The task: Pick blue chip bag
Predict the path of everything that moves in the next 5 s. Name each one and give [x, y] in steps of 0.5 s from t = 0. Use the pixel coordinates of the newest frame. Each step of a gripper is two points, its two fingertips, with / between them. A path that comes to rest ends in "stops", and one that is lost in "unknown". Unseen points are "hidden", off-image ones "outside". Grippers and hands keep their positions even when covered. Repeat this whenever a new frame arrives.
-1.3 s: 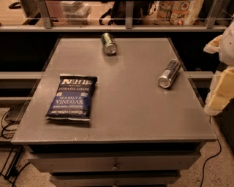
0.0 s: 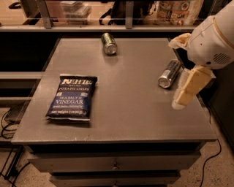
robot gripper: [177, 106]/[170, 45] [170, 108]/[161, 49] [154, 114]/[144, 59] [136, 120]/[127, 68] [125, 121]/[120, 72] [111, 119]/[111, 73] [97, 117]/[102, 75] [83, 116]/[93, 76] [72, 117]/[85, 77] [69, 115]/[80, 80] [65, 113]/[75, 84]

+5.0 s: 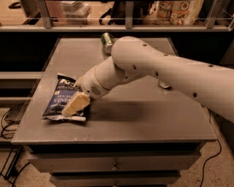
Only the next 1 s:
robot gripper: [65, 113]/[75, 84] [65, 110]/[73, 85] [65, 106]/[72, 87]

